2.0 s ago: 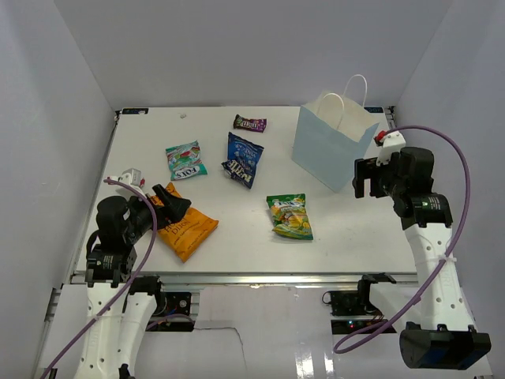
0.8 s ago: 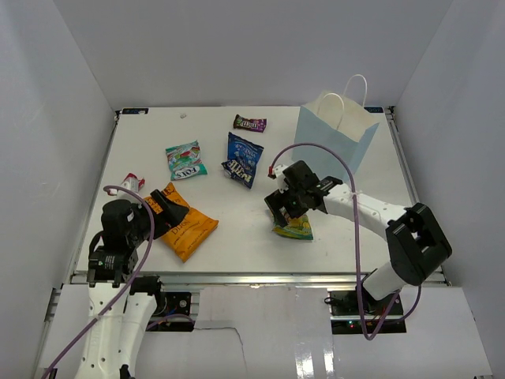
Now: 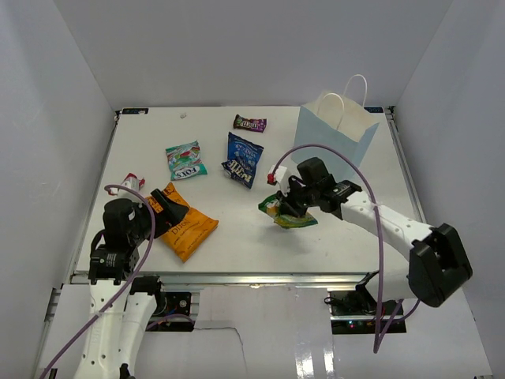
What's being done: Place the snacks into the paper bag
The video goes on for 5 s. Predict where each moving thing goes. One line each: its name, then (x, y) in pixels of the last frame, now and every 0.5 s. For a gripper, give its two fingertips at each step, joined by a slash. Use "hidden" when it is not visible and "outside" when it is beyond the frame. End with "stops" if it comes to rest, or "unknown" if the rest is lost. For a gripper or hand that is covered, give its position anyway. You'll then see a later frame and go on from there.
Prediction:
green and yellow snack bag: (287, 212) (321, 143) (355, 75) (345, 102) (342, 112) hidden hidden hidden hidden hidden hidden
orange chip bag: (180, 223) (180, 223) (180, 223) (180, 223) (180, 223) (180, 223) (180, 223) (180, 223) (181, 223) (183, 220) (196, 220)
robot's left gripper: (167, 219)/(186, 207) (167, 219)/(186, 207) (168, 219)/(187, 207) (168, 219)/(187, 207) (169, 219)/(187, 207) (165, 224)/(182, 207) (159, 241)/(177, 221) (162, 236)/(179, 218) (165, 241)/(181, 225) (177, 230)/(179, 228) (193, 221)/(193, 220)
robot's right gripper: (282, 210)/(283, 207) (298, 83)/(300, 80) (355, 50)/(358, 48) (343, 96)/(346, 95) (338, 113)/(345, 109) (356, 95)/(375, 87) (354, 107)/(373, 91) (302, 164)/(310, 144) (286, 186)/(292, 168) (282, 191)/(286, 173) (264, 197)/(266, 180)

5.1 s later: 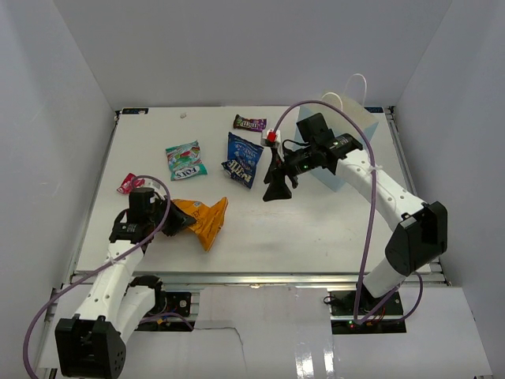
orange chip bag: (197, 220) (223, 227) (240, 225) (252, 227) (260, 229) (264, 231) (266, 230) (264, 227) (265, 222) (265, 211) (274, 171)
robot's left gripper: (195, 220)/(195, 220) (218, 225)/(218, 225) (234, 224)/(234, 224) (246, 227)/(246, 227) (252, 230)/(252, 230) (258, 229)/(258, 229) (259, 226)/(259, 226) (260, 226)/(260, 226) (252, 230)/(260, 236) (239, 233)/(250, 241) (231, 234)/(244, 240)
robot's right gripper: (263, 199)/(264, 182) (258, 199)/(259, 184) (258, 197)/(260, 181) (260, 171)/(268, 155) (258, 208)/(271, 204) (249, 210)/(260, 211) (251, 212)/(258, 216) (252, 211)/(254, 212) (257, 207)/(257, 206) (259, 195)/(259, 194) (266, 160)/(266, 159)

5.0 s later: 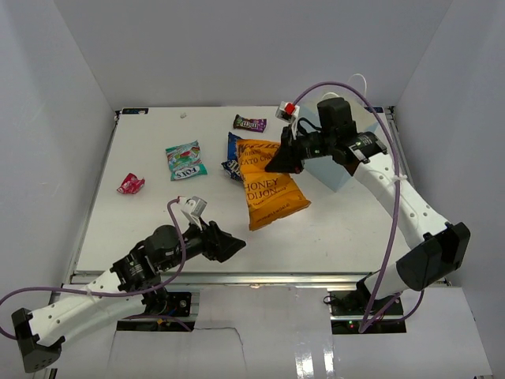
orange chip bag: (269, 182) (317, 73) (355, 47) (376, 53) (368, 82) (359, 78) (351, 68) (350, 74) (341, 96) (341, 123) (341, 130)
robot's left gripper: (232, 235)/(245, 241) (228, 231)/(242, 236) (227, 230)/(241, 235) (227, 229)/(241, 235) (228, 228)/(241, 234) (228, 228)/(242, 234) (229, 229)/(242, 235) (230, 229)/(243, 235) (230, 230)/(244, 236) (230, 230)/(244, 236) (219, 217)/(238, 220)
robot's right gripper: (265, 168)/(265, 167) (322, 59)/(322, 59) (370, 33)/(370, 33) (383, 42)/(383, 42) (367, 80)/(367, 79) (356, 74)/(357, 74) (343, 67)/(344, 67) (346, 72)/(346, 71) (336, 97)/(338, 94) (331, 109)/(340, 94) (334, 81)/(354, 59)

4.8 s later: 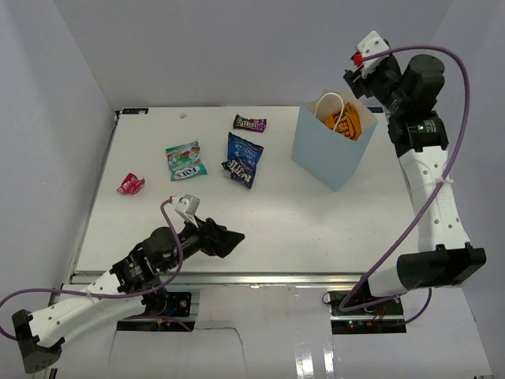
blue chip bag: (242, 159) (242, 159) (242, 159) (242, 163) (242, 184) (250, 207) (256, 216) (271, 185) (328, 95) (355, 66) (350, 89)
robot's left gripper: (226, 227)/(243, 233) (204, 179)/(225, 169) (220, 148)/(240, 144) (229, 158)/(239, 157) (233, 184)/(233, 184) (243, 206)/(243, 206) (248, 212)/(248, 212) (235, 200)/(244, 207) (211, 206)/(223, 211) (207, 212)/(219, 215) (208, 213)/(221, 215)
robot's right gripper: (345, 71)/(363, 54) (291, 172)/(298, 150) (290, 209)/(298, 191) (290, 210)/(297, 193) (285, 199)/(295, 184) (264, 195)/(276, 189) (259, 195)/(260, 192) (269, 181)/(269, 181) (345, 77)/(345, 76) (383, 30)/(383, 30) (356, 89)/(356, 88)

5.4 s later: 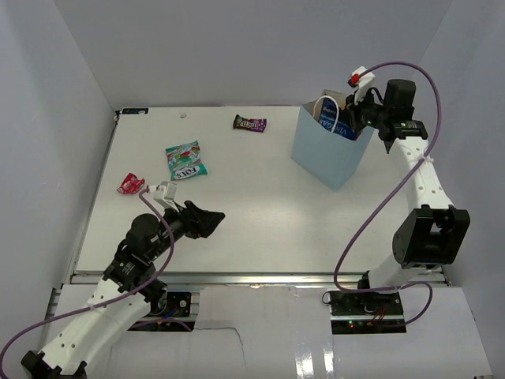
blue chip bag: (335, 121) (330, 133) (328, 136) stops
teal Fox's candy bag: (185, 160) (185, 160) (185, 160) (185, 160) (187, 161) (194, 171) (221, 192) (237, 203) (241, 206) (264, 168) (321, 82)
robot's left gripper: (209, 211)/(224, 213) (213, 209)/(229, 210) (204, 181)/(226, 174) (169, 175)/(187, 160) (167, 173)/(184, 163) (184, 170)/(184, 170) (213, 193)/(213, 193) (226, 204)/(226, 204) (229, 207)/(229, 207) (209, 191)/(221, 195) (198, 207)/(212, 209)
robot's right gripper: (338, 115)/(338, 115) (326, 140)/(328, 138) (340, 89)/(363, 72) (308, 148)/(320, 122) (301, 168)/(310, 143) (288, 179)/(294, 153) (257, 204)/(267, 191) (241, 201)/(254, 193) (242, 201)/(244, 198) (254, 173)/(254, 169) (347, 56)/(352, 52)

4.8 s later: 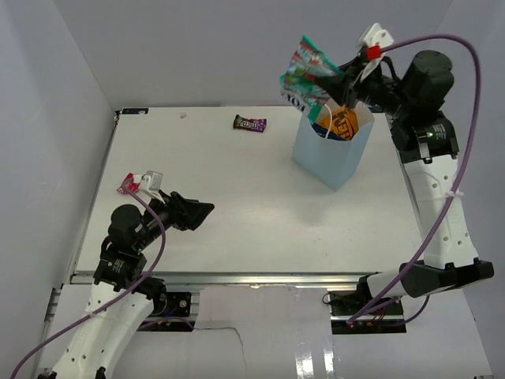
teal Fox's candy bag: (309, 79) (348, 90) (341, 120) (345, 122) stops
purple M&M's packet: (250, 123) (250, 123) (250, 123) (250, 123) (250, 123) (250, 123) (251, 124) (247, 159) (235, 204) (233, 231) (232, 235)
robot's left gripper: (198, 200)/(213, 203) (195, 209)/(210, 210) (199, 204)/(215, 201) (215, 159)/(231, 153) (229, 131)/(240, 120) (230, 119)/(239, 113) (239, 123)/(239, 123) (236, 144)/(236, 144) (230, 198)/(230, 198) (224, 221)/(224, 221) (228, 223)/(228, 223)
robot's right gripper: (315, 79)/(318, 74) (354, 89)/(359, 87) (333, 130)/(351, 118) (348, 99)/(374, 76) (325, 156)/(338, 132) (324, 156)/(335, 133) (324, 155)/(335, 132) (309, 167)/(315, 139) (259, 211)/(264, 187) (249, 241)/(242, 219) (238, 249)/(233, 231)

